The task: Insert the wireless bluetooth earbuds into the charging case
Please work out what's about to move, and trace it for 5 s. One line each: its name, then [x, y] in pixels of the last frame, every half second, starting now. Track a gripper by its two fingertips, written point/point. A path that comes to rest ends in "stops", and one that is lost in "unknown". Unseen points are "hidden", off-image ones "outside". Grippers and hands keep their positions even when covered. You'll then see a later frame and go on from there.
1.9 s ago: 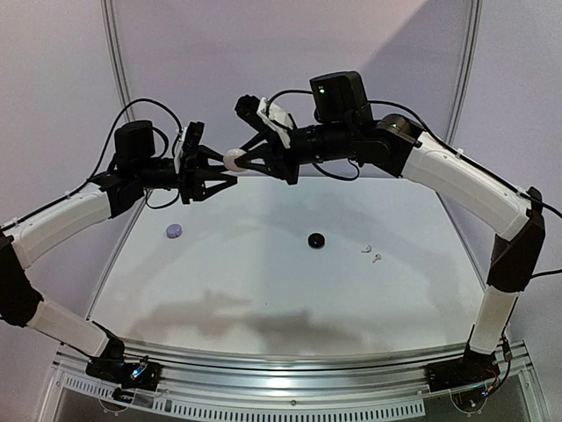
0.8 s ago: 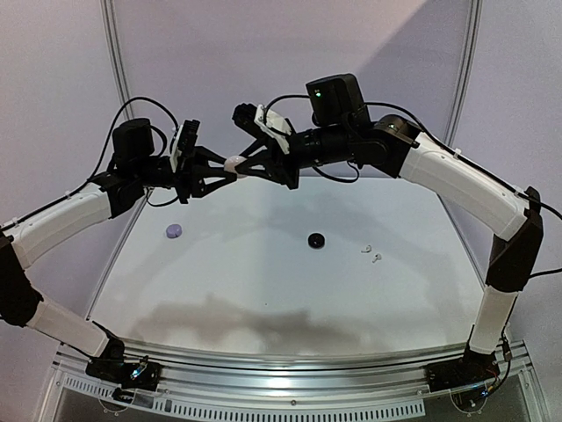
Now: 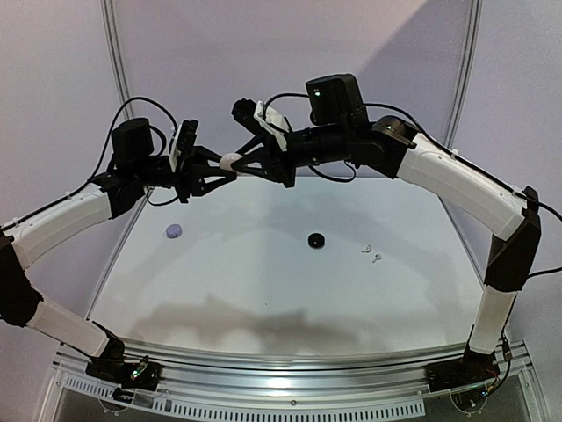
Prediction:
pink charging case: [232, 164] [234, 168] [237, 176] [238, 175] [237, 172] stops
white earbud: [377, 258] [377, 258] [377, 258] [377, 258] [377, 258] [377, 258] [377, 258] [377, 258] [377, 258] [377, 257] [368, 238]
robot's left gripper: [237, 168]/[235, 177] [238, 171]/[237, 180] [239, 180]/[238, 190] [240, 181]/[238, 189] [240, 179]/[240, 185] stops
robot's right gripper: [233, 168]/[235, 158] [230, 171]/[239, 148] [234, 165]/[244, 144] [231, 162]/[242, 138] [310, 103]/[327, 104] [370, 213]/[388, 215] [375, 249]/[386, 251] [373, 254]/[380, 255] [372, 254]/[380, 256] [374, 255]/[378, 256] [376, 245]/[380, 245]

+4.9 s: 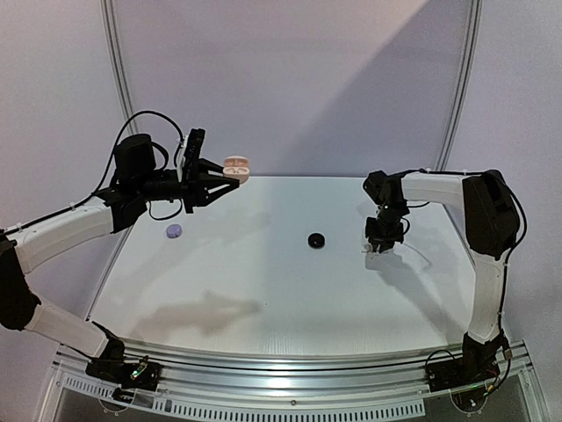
pink charging case: [236, 170] [239, 160] [240, 148] stops
white earbud: [377, 252] [335, 180] [285, 122] [247, 125] [241, 132] [241, 139] [241, 141] [239, 143] stops
robot's left gripper: [237, 177]/[238, 183] [236, 166]/[237, 172] [241, 153]/[245, 159] stops
robot's right gripper: [375, 250]/[379, 250] [358, 199]/[362, 199] [279, 113]/[285, 113] [242, 113]/[248, 110] [238, 125]/[243, 121] [239, 130]/[244, 127] [239, 133]/[244, 129] [236, 138]/[242, 133] [229, 145]/[247, 129] [267, 70]/[292, 63] [354, 156]/[369, 160]

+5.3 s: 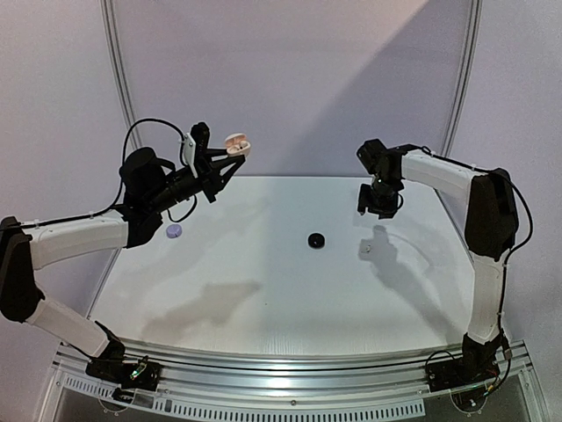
white earbud: [367, 250] [367, 250] [367, 250] [367, 250] [370, 251] [369, 251] [369, 251] [369, 248] hidden [245, 101] [227, 125]
robot's right gripper: [362, 213]/[379, 217] [365, 238]/[380, 241] [363, 245]/[377, 248] [363, 249]/[377, 250] [367, 252]/[381, 252] [363, 247]/[375, 248] [366, 247]/[372, 248] [366, 242]/[370, 243] [311, 142]/[315, 141] [233, 99]/[238, 96] [224, 119]/[228, 115]

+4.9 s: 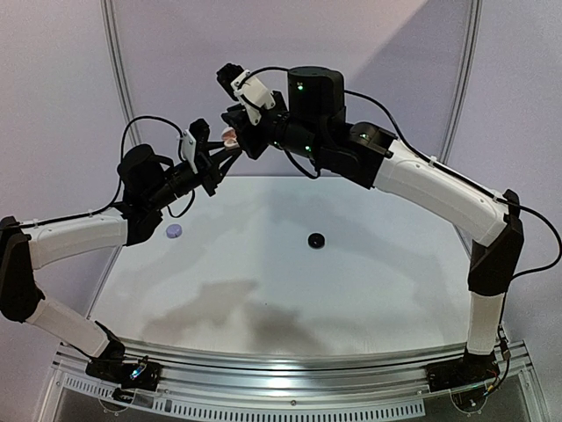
white earbud: [227, 123] [227, 132] [227, 135] [227, 139] [227, 140] hidden hidden hidden hidden hidden hidden
robot's right gripper: [224, 117]/[228, 114] [226, 127]/[230, 123] [226, 131]/[230, 127] [227, 135]/[231, 131] [228, 137]/[231, 133] [229, 139]/[232, 134] [227, 140]/[230, 136] [226, 142]/[230, 137] [225, 145]/[230, 139] [227, 145]/[233, 138] [227, 142]/[234, 135]

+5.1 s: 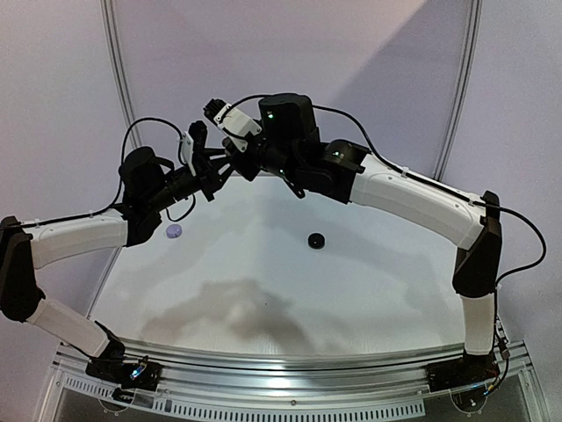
pink charging case: [235, 146] [237, 149] [239, 151] [240, 152] [241, 158] [244, 171] [244, 182] [240, 200] [237, 228] [236, 246] [238, 245]
white earbud: hidden hidden hidden hidden [246, 158] [249, 170] hidden hidden hidden hidden hidden
white earbud: hidden hidden hidden hidden [237, 160] [240, 172] hidden hidden hidden hidden hidden
robot's left gripper: [237, 152]/[242, 158] [239, 156]/[243, 160] [240, 158]/[244, 163] [242, 158]/[245, 163] [243, 162]/[246, 171] [243, 173]/[245, 182] [242, 176]/[244, 185] [237, 203]/[238, 208] [233, 238]/[235, 237] [233, 250]/[237, 247] [221, 250]/[232, 246]
robot's right gripper: [227, 143]/[234, 135] [225, 144]/[233, 135] [221, 147]/[235, 131] [216, 146]/[239, 122] [247, 93]/[271, 81] [235, 162]/[249, 148] [240, 180]/[251, 162] [306, 149]/[329, 140] [312, 151]/[336, 147] [311, 151]/[337, 147] [312, 151]/[341, 147]

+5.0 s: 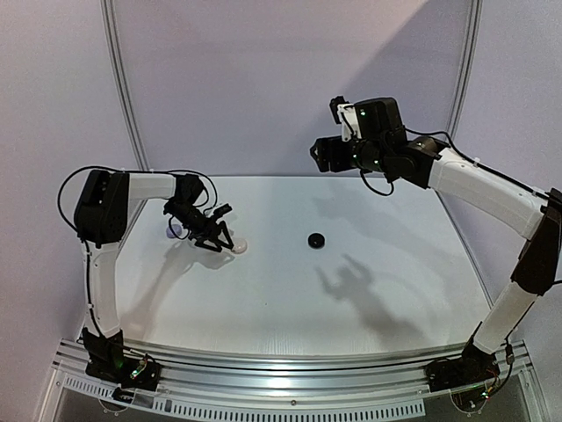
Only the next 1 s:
robot's left gripper: [221, 250]/[232, 246] [200, 203]/[214, 209] [160, 213]/[186, 217]
robot's right gripper: [312, 151]/[341, 147] [397, 201]/[423, 215] [445, 227]/[466, 249]

